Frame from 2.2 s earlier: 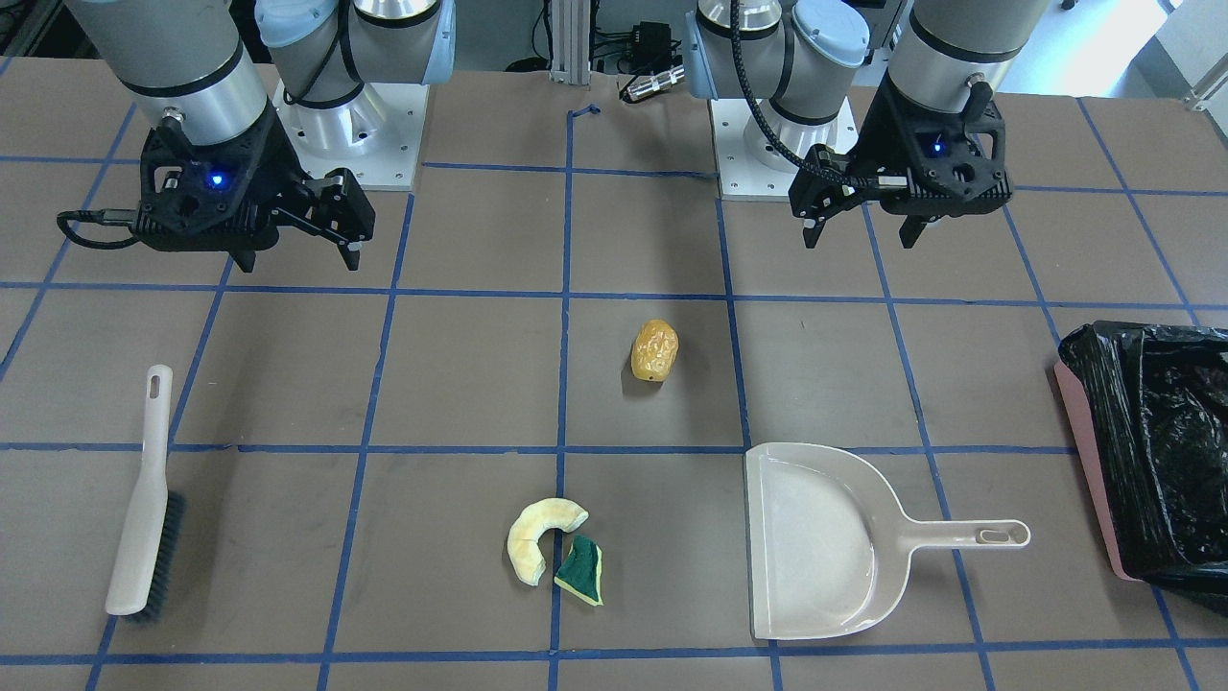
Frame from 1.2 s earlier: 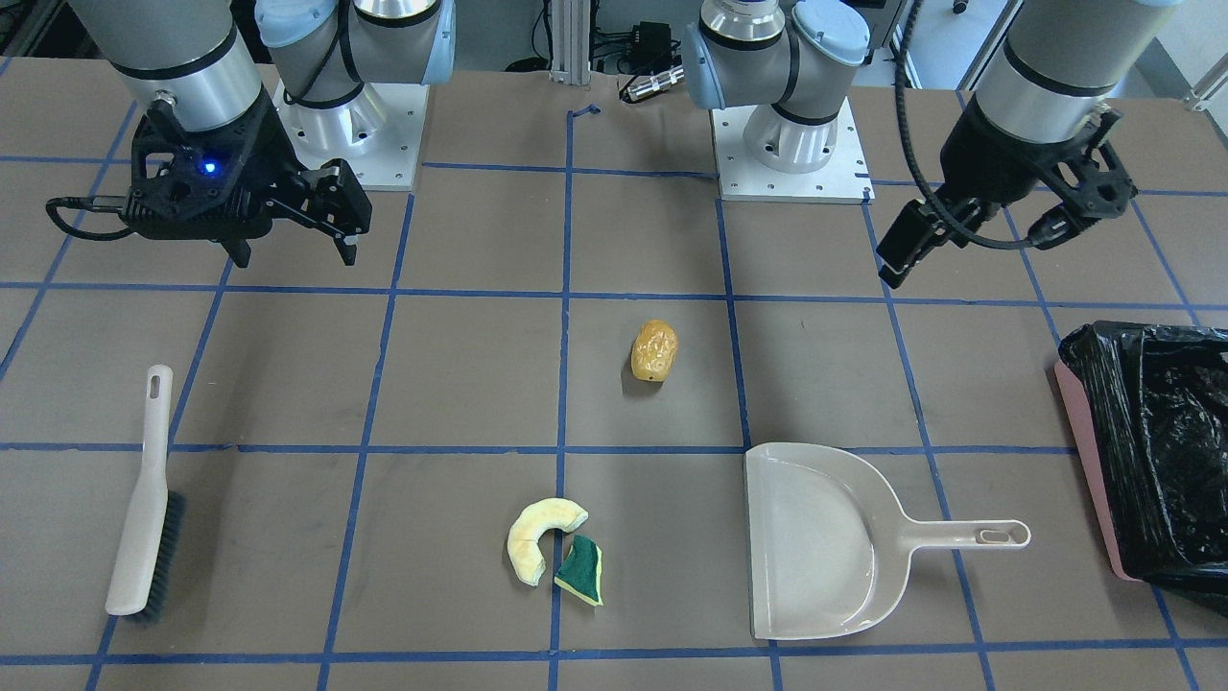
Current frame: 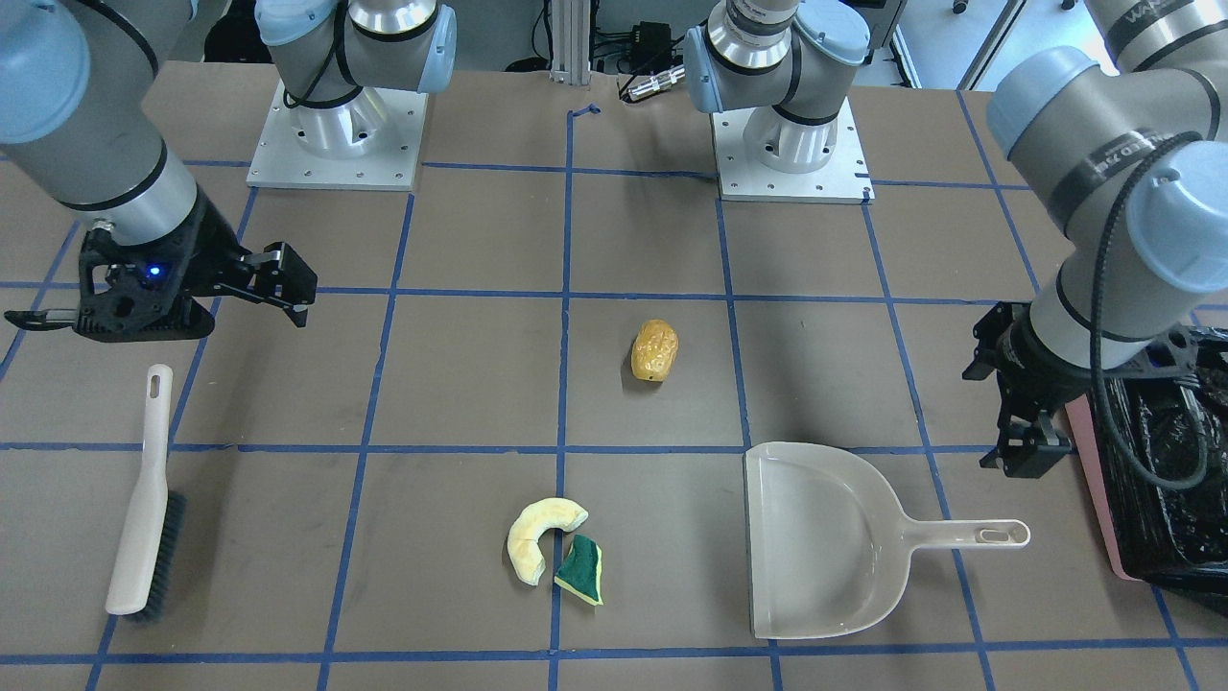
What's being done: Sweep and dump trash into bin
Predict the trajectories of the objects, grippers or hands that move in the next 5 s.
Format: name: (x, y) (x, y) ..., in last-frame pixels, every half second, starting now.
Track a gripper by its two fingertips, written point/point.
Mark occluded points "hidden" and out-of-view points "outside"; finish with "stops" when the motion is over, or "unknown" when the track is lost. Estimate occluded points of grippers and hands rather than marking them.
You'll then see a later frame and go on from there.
white dustpan: (848, 539) (848, 539) (848, 539) (848, 539) (848, 539) (848, 539) (847, 540) (834, 543) (797, 549) (760, 556) (740, 557)
robot's left gripper: (968, 381)/(984, 460) (985, 463)/(1004, 548) (977, 492)/(990, 573) (977, 494)/(986, 574) (971, 500)/(980, 579) (966, 506)/(977, 580) (973, 527)/(978, 555) (971, 529)/(978, 557) (955, 527)/(964, 556) (899, 520)/(906, 549) (868, 518)/(876, 546)
robot's right gripper: (301, 319)/(210, 323) (187, 332)/(94, 343) (171, 360)/(82, 371) (190, 385)/(105, 394) (187, 400)/(109, 406) (185, 400)/(124, 399) (196, 390)/(131, 386) (191, 405)/(126, 401) (195, 418)/(132, 415) (192, 426)/(129, 422) (182, 429)/(133, 427)

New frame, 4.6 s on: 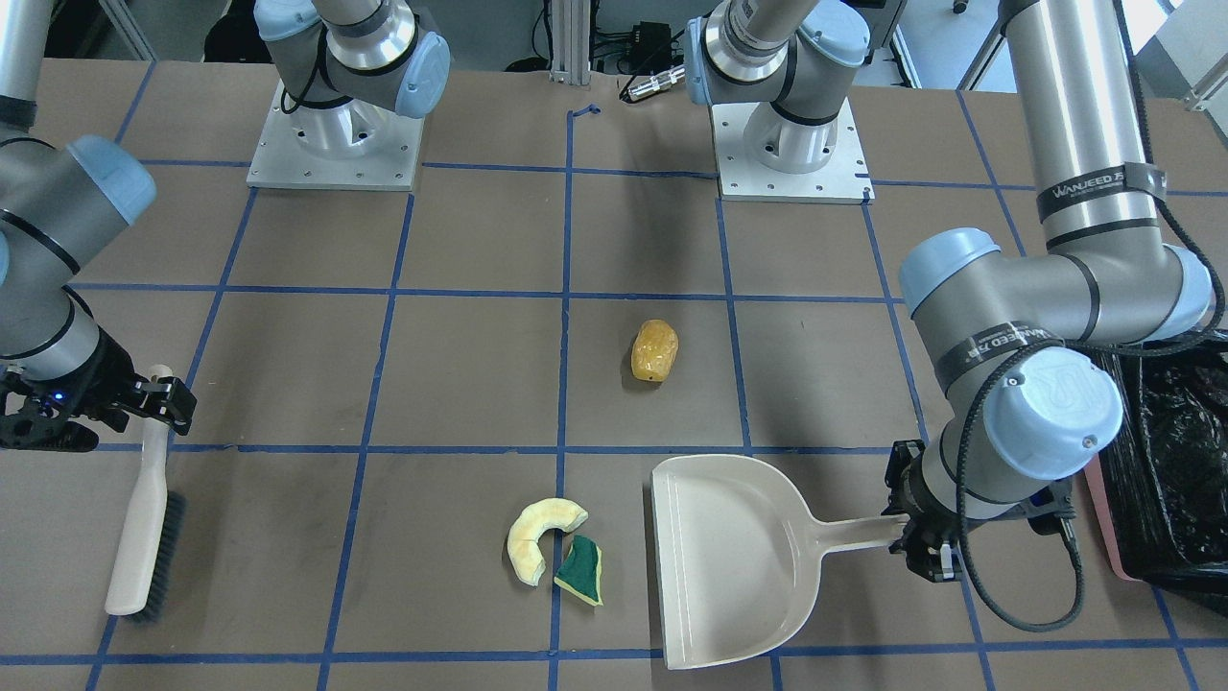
white hand brush: (146, 499) (146, 499) (146, 499) (147, 502) (153, 514) (160, 526) (183, 537) (290, 548) (388, 546) (478, 534) (514, 530)
white dustpan: (754, 557) (738, 557) (721, 557) (708, 557) (707, 556) (707, 555) (706, 555) (705, 555) (702, 555) (699, 555) (677, 550)
robot's left gripper: (891, 519)/(898, 548) (863, 518)/(871, 547) (844, 518)/(852, 546) (834, 515)/(840, 543) (833, 515)/(839, 543) (833, 515)/(840, 543) (833, 513)/(839, 541) (831, 513)/(838, 542) (830, 516)/(837, 544) (826, 515)/(832, 544) (814, 514)/(820, 542)
robot's right gripper: (188, 427)/(127, 424) (182, 429)/(135, 426) (185, 429)/(143, 426) (174, 431)/(154, 430) (168, 432)/(146, 431) (148, 439)/(125, 439) (225, 454)/(202, 455) (317, 468)/(294, 468) (420, 462)/(399, 461) (504, 434)/(484, 433) (550, 426)/(531, 426)

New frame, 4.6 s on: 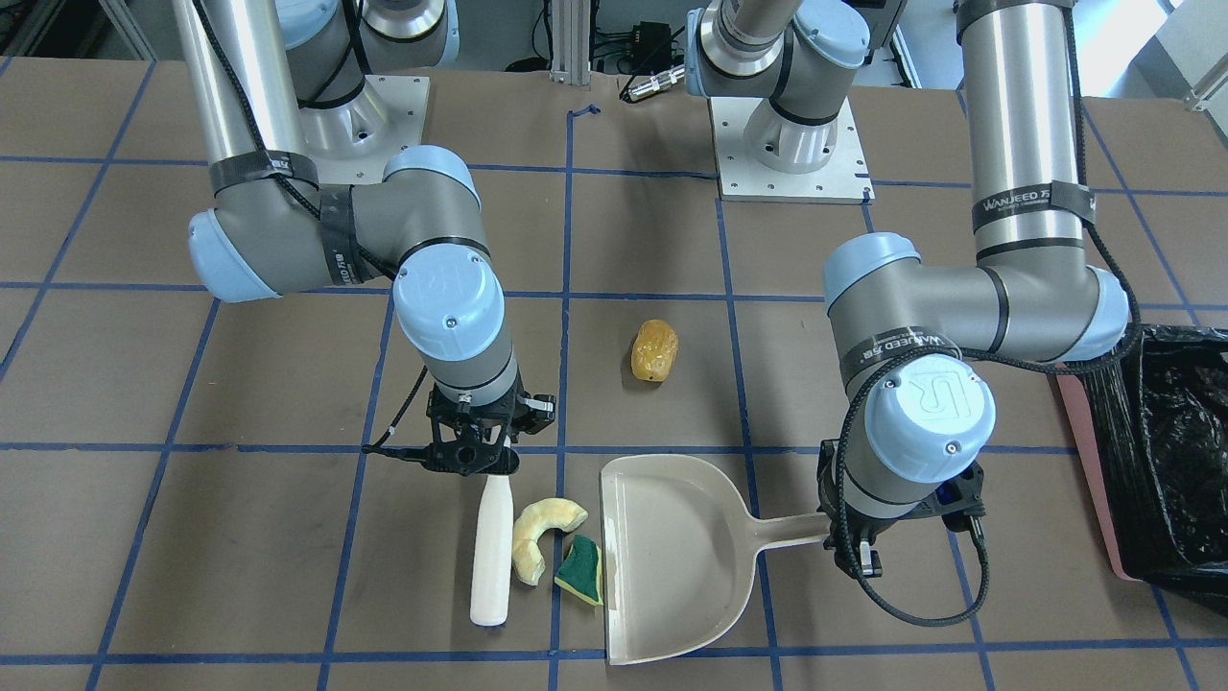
white hand brush: (493, 532) (518, 530) (543, 528) (569, 526) (443, 513) (294, 509) (194, 509) (172, 504) (157, 501) (145, 499) (132, 497)
white dustpan: (698, 555) (673, 549) (648, 543) (623, 538) (619, 534) (645, 504) (699, 447) (760, 383) (787, 365) (804, 360) (821, 355)
pale yellow curved peel: (543, 536) (567, 532) (592, 528) (616, 524) (613, 521) (634, 493) (685, 439) (746, 378) (773, 360) (791, 355) (808, 349)
green and yellow sponge: (579, 570) (598, 563) (616, 556) (634, 549) (634, 546) (658, 518) (710, 464) (770, 403) (796, 383) (814, 374) (831, 365)
robot's left gripper: (825, 515)/(831, 544) (812, 514)/(817, 542) (787, 526)/(791, 554) (757, 534)/(758, 561) (752, 534)/(752, 561) (782, 515)/(784, 544) (845, 447)/(848, 476) (904, 393)/(907, 420) (921, 366)/(924, 391) (927, 356)/(930, 378) (935, 339)/(940, 360)
robot's right gripper: (512, 433)/(492, 432) (559, 422)/(540, 422) (596, 411)/(576, 412) (587, 422)/(566, 422) (502, 410)/(479, 408) (344, 422)/(320, 418) (229, 421)/(206, 419) (215, 425)/(193, 424) (186, 431)/(164, 430) (171, 426)/(150, 425) (168, 421)/(148, 420)

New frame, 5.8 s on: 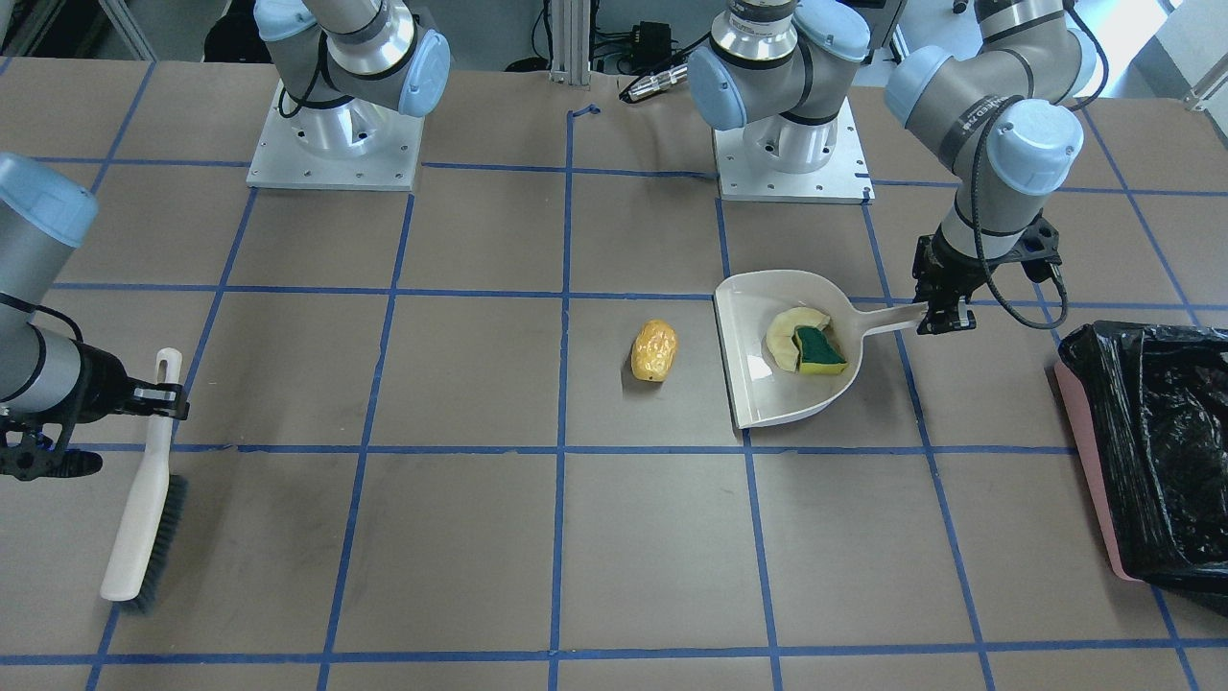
white hand brush: (148, 488) (146, 486) (147, 484) (148, 482) (149, 479) (150, 478) (150, 478) (188, 485) (231, 493) (365, 475) (483, 435)
white dustpan: (802, 345) (777, 348) (765, 350) (760, 351) (756, 353) stops
pale yellow curved peel: (794, 336) (770, 339) (757, 341) (753, 342) (748, 343) stops
green and yellow sponge: (817, 351) (793, 354) (780, 356) (776, 357) (771, 358) stops
robot's left gripper: (914, 313)/(921, 333) (889, 313)/(895, 333) (869, 316)/(875, 336) stops
robot's right gripper: (185, 411)/(165, 410) (186, 409)/(164, 407) (197, 408)/(149, 405) (188, 412)/(115, 407) (178, 412)/(103, 407) (191, 407)/(117, 403) (214, 395)/(146, 392) (198, 397)/(172, 396) (238, 405)/(217, 403) (391, 380)/(370, 381) (500, 311)/(480, 312)

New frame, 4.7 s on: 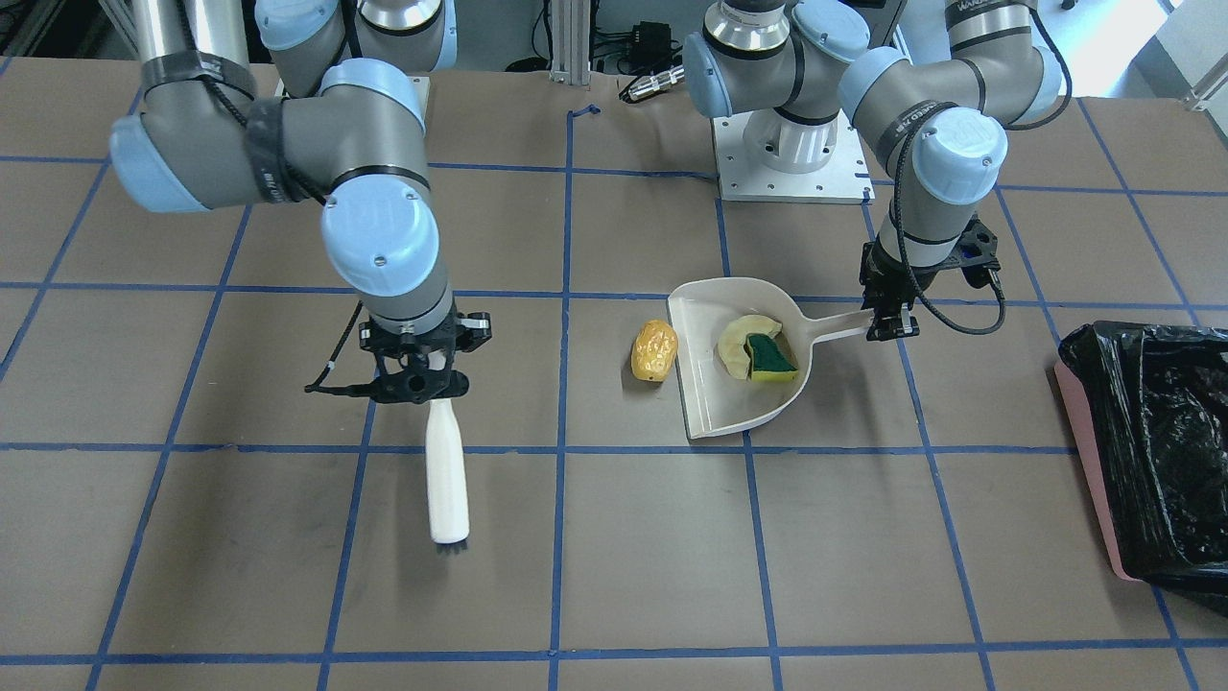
white hand brush: (445, 461) (513, 414) (582, 367) (633, 349) (632, 358) (557, 372) (441, 404) (324, 436) (228, 464) (202, 478) (176, 491)
white dustpan: (754, 353) (747, 356) (740, 359) (726, 360) (699, 358) (681, 359) (714, 364) (747, 370) (804, 376) (942, 385) (1080, 393)
yellow-brown potato: (654, 351) (652, 351) (650, 351) (664, 350) (664, 348) (636, 350) (661, 353) (685, 355) (735, 359) (875, 366) (1015, 374)
pale yellow curved peel: (746, 344) (740, 347) (733, 350) (723, 352) (703, 352) (687, 353) (714, 358) (741, 364) (791, 370) (925, 378) (1058, 386)
green and yellow sponge: (769, 359) (763, 361) (757, 364) (745, 366) (720, 369) (705, 372) (733, 379) (762, 386) (816, 394) (955, 403) (1095, 412)
robot's left gripper: (864, 318)/(871, 338) (865, 318)/(872, 338) (862, 321)/(868, 341) (835, 325)/(842, 345) (817, 333)/(821, 353) (788, 347)/(791, 368) (776, 353)/(778, 374) (832, 361)/(835, 387) (930, 373)/(936, 400) (1066, 370)/(1075, 398) (1209, 382)/(1223, 411)
robot's right gripper: (447, 353)/(426, 354) (533, 285)/(515, 286) (595, 253)/(578, 254) (649, 258)/(632, 258) (653, 264)/(634, 264) (574, 268)/(554, 269) (490, 288)/(469, 289) (366, 334)/(344, 332) (267, 383)/(245, 381) (238, 407)/(217, 404) (214, 406)/(192, 405)

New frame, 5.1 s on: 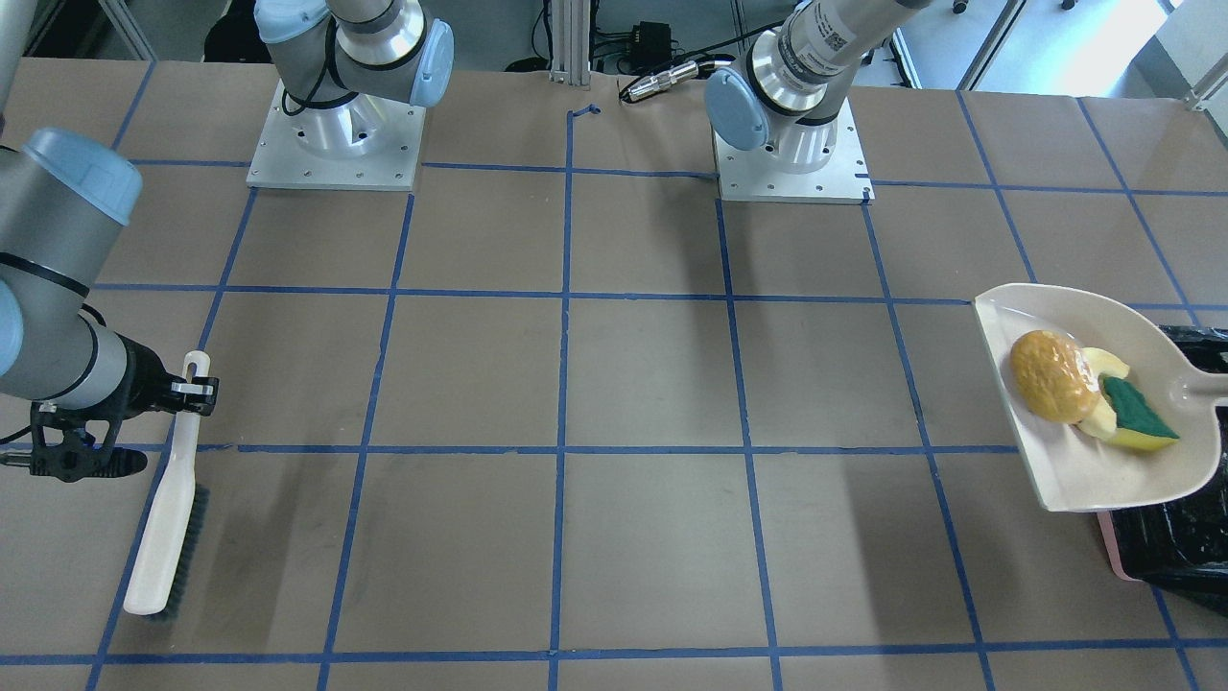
white dustpan: (1119, 395) (1162, 402) (1206, 409) (1226, 407) (1226, 395) hidden hidden hidden hidden hidden hidden
yellow-brown potato: (1053, 376) (1123, 385) (1193, 395) (1226, 399) hidden hidden (1163, 436) (1165, 453) (1168, 480) (1170, 497) (1170, 497)
pale yellow curved peel: (1096, 388) hidden hidden hidden hidden hidden hidden hidden hidden (1170, 463) (1170, 463)
robot's right gripper: (209, 406)/(187, 405) (204, 405)/(182, 405) (193, 406)/(172, 405) (194, 406)/(173, 406) (201, 406)/(159, 404) (200, 405)/(131, 401) (165, 396)/(78, 392) (156, 320)/(60, 320) (207, 319)/(110, 323) (262, 338)/(163, 342) (307, 341)/(211, 340)

